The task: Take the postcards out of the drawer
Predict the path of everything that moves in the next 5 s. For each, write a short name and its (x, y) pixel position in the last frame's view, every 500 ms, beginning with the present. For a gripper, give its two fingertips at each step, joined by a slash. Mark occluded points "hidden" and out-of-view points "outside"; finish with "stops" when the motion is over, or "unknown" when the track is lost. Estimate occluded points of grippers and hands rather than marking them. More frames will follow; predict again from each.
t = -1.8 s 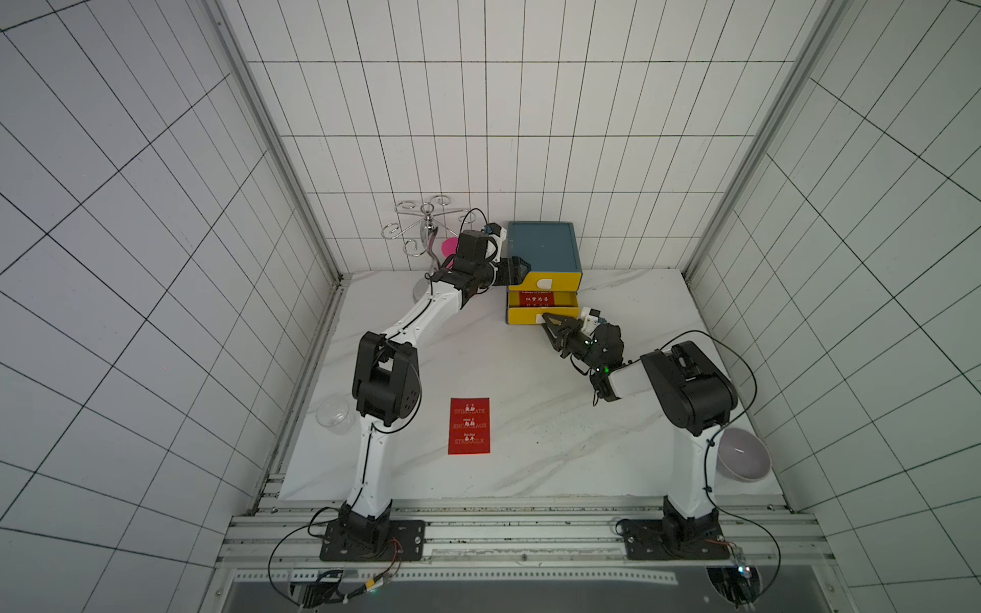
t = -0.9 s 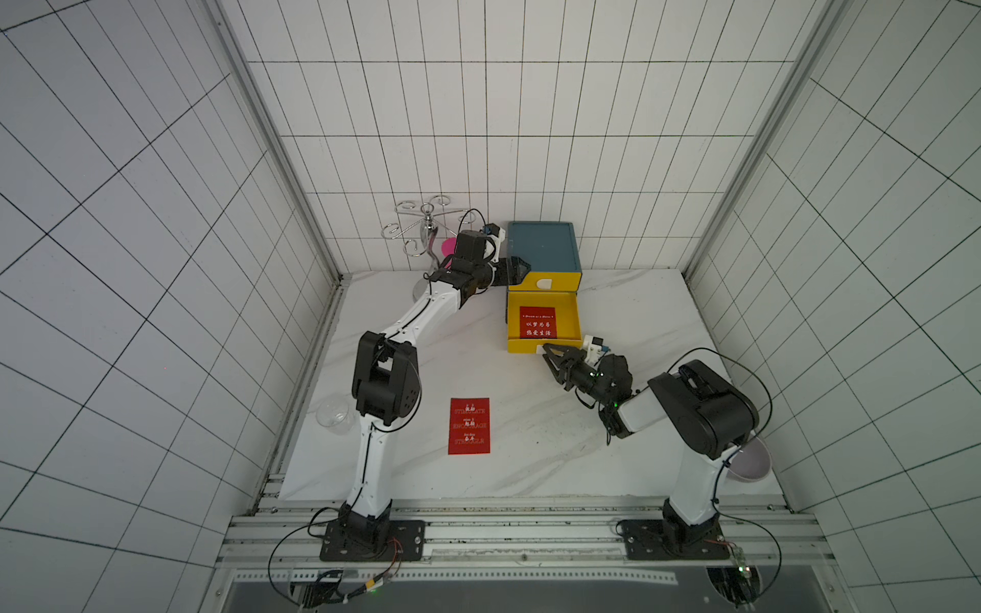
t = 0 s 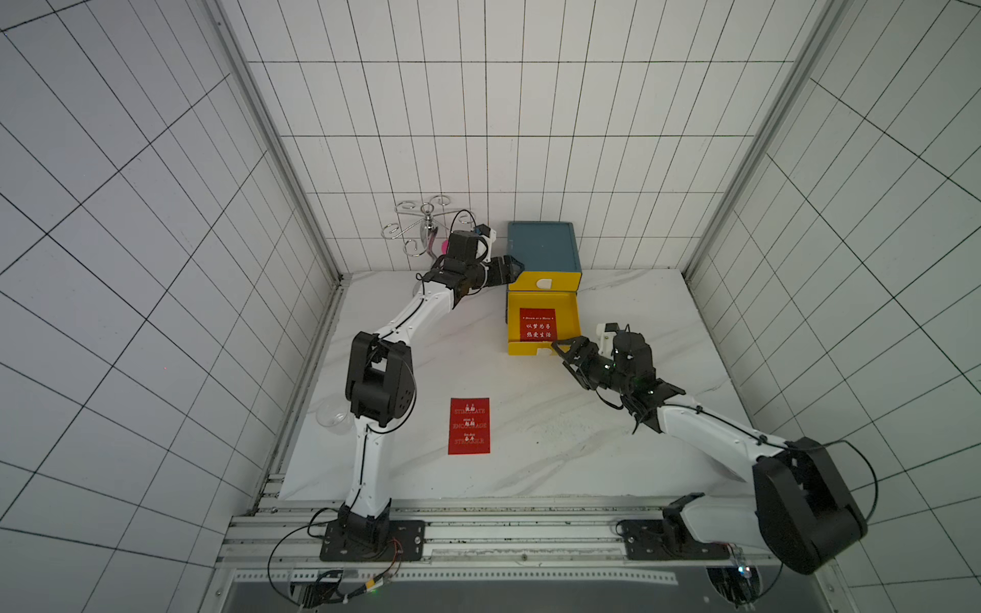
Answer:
robot's left gripper: (501, 271)/(523, 267) (485, 276)/(508, 270) (496, 327)/(518, 320) (503, 334)/(523, 328) stops
robot's right gripper: (552, 343)/(563, 361) (551, 317)/(572, 328) (539, 319)/(563, 327) (538, 319)/(562, 328) (535, 318)/(561, 327) (533, 320)/(559, 329) (524, 313)/(547, 323) (531, 319)/(559, 327) (526, 320)/(554, 327) (517, 317)/(542, 327) (521, 313)/(547, 321)

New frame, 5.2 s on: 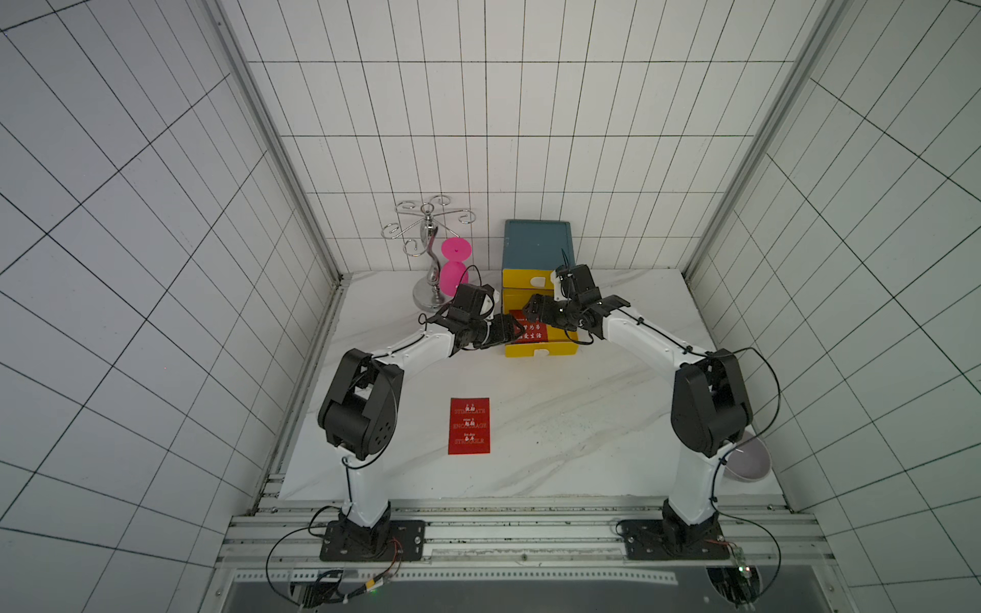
red postcard with small characters: (529, 326) (529, 326) (527, 326) (524, 326) (524, 325) (524, 323) (523, 322) (523, 321) (530, 315) (538, 326) (537, 357)
robot's left gripper: (505, 336)/(524, 331) (505, 331)/(524, 326) (504, 326)/(524, 321) (505, 324)/(524, 319) (506, 323)/(525, 318) (506, 324)/(525, 319) (506, 326)/(525, 320) (506, 325)/(525, 320) (499, 319)/(518, 313) (484, 323)/(502, 316) (504, 366)/(517, 361)
robot's right gripper: (523, 311)/(551, 317) (524, 324)/(552, 330) (518, 320)/(545, 328) (516, 317)/(541, 326) (519, 315)/(541, 325) (521, 309)/(538, 319) (522, 307)/(536, 315) (529, 311)/(533, 314) (535, 313)/(536, 313) (551, 299)/(551, 299) (548, 346)/(549, 347)

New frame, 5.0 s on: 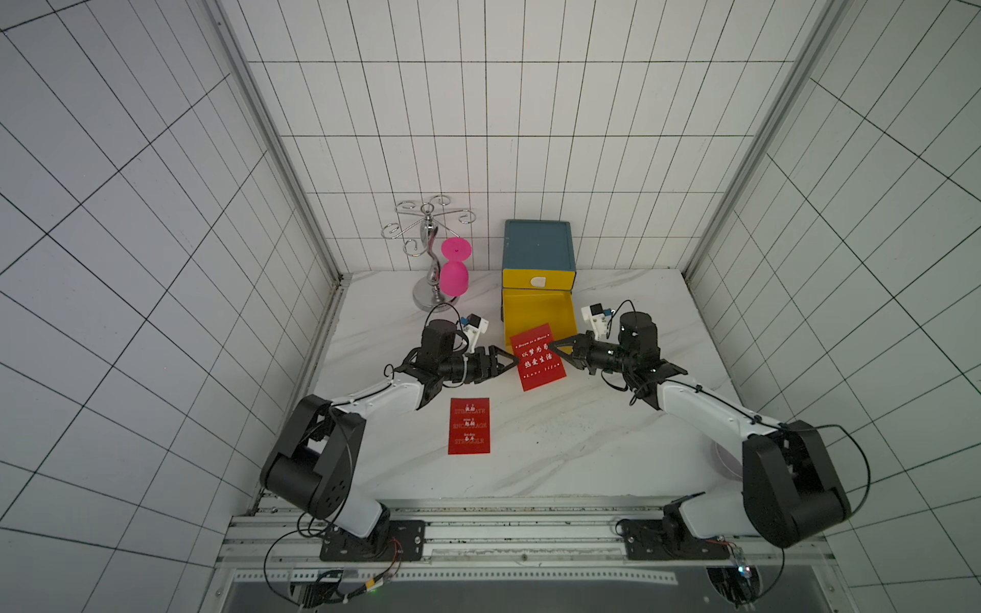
red postcard with small characters: (537, 357) (535, 379) (533, 386) (528, 399) (522, 412) (518, 423) stops
robot's left gripper: (504, 366)/(517, 360) (512, 370)/(519, 367) (511, 372)/(513, 371) (494, 386)/(503, 382) (471, 387)/(485, 381) (466, 390)/(482, 384) (463, 391)/(479, 385) (461, 393)/(478, 386) (460, 393)/(477, 386) (458, 389)/(477, 382) (474, 354)/(494, 349)
robot's right gripper: (548, 346)/(549, 347) (545, 367)/(545, 368) (544, 377)/(544, 378) (545, 400)/(546, 401) (535, 415)/(536, 416) (530, 415)/(533, 419) (529, 413)/(537, 421) (535, 419)/(546, 427) (527, 416)/(538, 424) (534, 414)/(546, 421) (588, 364)/(601, 373)

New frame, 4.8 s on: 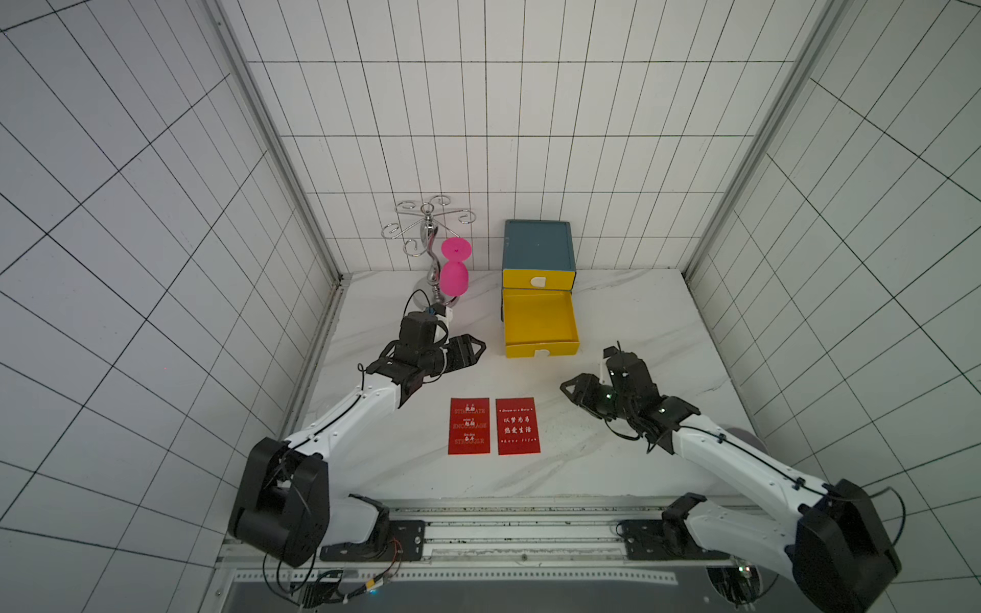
yellow drawer: (540, 323) (540, 323) (540, 323) (538, 321) (537, 319) (537, 315) (537, 304) (537, 294) stops
robot's left gripper: (465, 353)/(484, 346) (491, 370)/(511, 366) (496, 359)/(517, 356) (498, 358)/(518, 355) (499, 348)/(520, 345) (500, 345)/(521, 342) (499, 332)/(521, 328) (498, 317)/(519, 312) (498, 314)/(517, 306) (499, 310)/(518, 302) (492, 308)/(513, 300)
robot's right gripper: (562, 386)/(574, 394) (594, 322)/(607, 330) (576, 265)/(590, 272) stops

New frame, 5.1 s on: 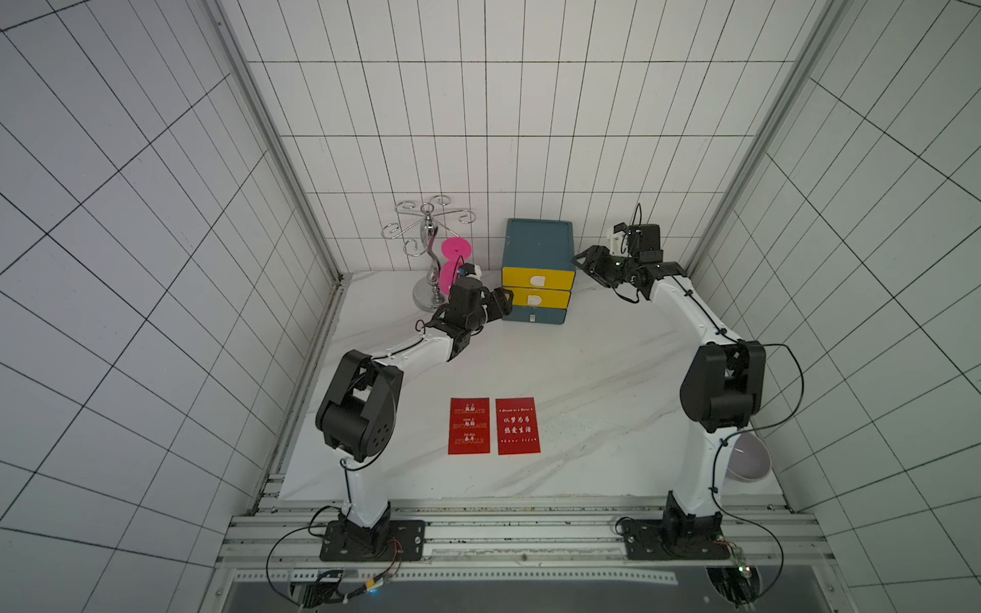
teal drawer: (535, 302) (535, 302) (535, 302) (535, 302) (535, 302) (534, 314) (532, 329) stops
robot's left gripper: (490, 301)/(511, 294) (487, 261)/(512, 260) (513, 253)/(535, 256) (524, 253)/(545, 257) (525, 254)/(546, 258) (525, 254)/(546, 258) (525, 253)/(546, 257) (525, 252)/(546, 257) (521, 253)/(542, 257) (512, 253)/(534, 255) (476, 304)/(498, 299)
robot's right gripper: (574, 258)/(586, 268) (572, 297)/(580, 310) (543, 319)/(547, 330) (538, 315)/(540, 326) (532, 316)/(532, 318) (532, 331)/(532, 332) (530, 358)/(531, 359) (528, 365)/(529, 366) (530, 365)/(531, 371) (532, 359)/(537, 370) (543, 347)/(558, 357)

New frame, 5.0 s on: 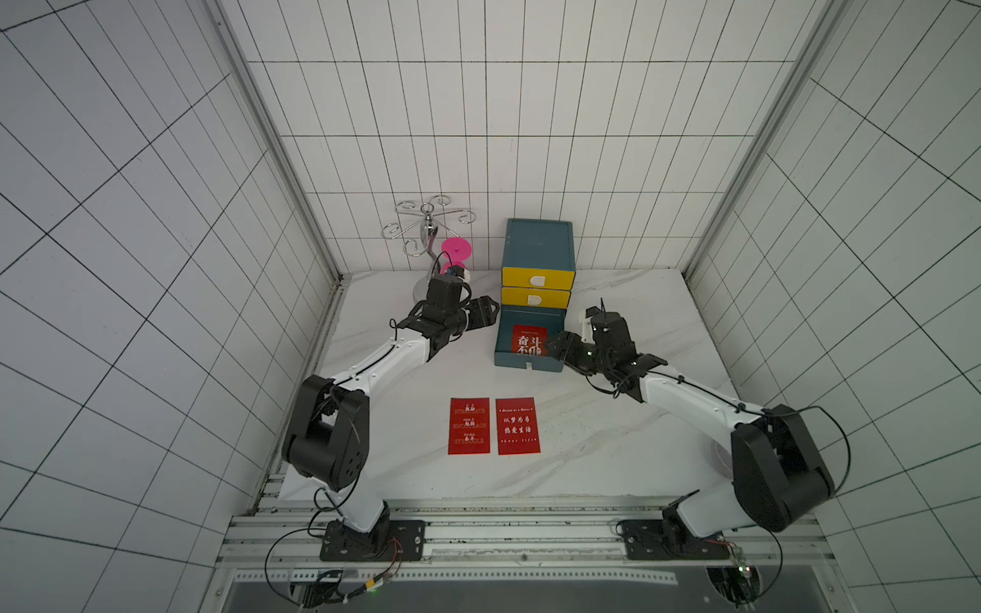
red postcard with large characters: (529, 343) (529, 343) (529, 343) (531, 344) (531, 345) (524, 344) (519, 342) (513, 338) stops
robot's left gripper: (475, 312)/(497, 306) (480, 350)/(499, 343) (484, 348)/(503, 341) (486, 346)/(504, 339) stops
robot's right gripper: (544, 344)/(559, 354) (534, 331)/(554, 339) (524, 330)/(551, 338) (522, 333)/(554, 342) (520, 336)/(551, 345) (511, 330)/(541, 342) (509, 329)/(535, 342) (510, 325)/(529, 339) (513, 319)/(529, 333) stops

